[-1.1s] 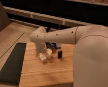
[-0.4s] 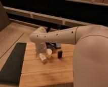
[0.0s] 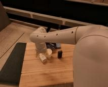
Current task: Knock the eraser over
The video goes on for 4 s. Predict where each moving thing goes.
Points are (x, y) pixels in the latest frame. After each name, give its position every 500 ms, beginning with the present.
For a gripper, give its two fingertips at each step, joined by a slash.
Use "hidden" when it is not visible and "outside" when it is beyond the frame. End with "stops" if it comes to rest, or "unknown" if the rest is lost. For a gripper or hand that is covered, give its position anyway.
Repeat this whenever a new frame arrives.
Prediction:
robot's right gripper: (38, 57)/(48, 56) (38, 57)/(48, 56) (41, 56)/(51, 56) (45, 56)/(55, 57) (50, 56)/(59, 55) (51, 55)/(60, 55) (55, 56)/(65, 56) (54, 57)/(62, 55) (54, 54)/(61, 51)

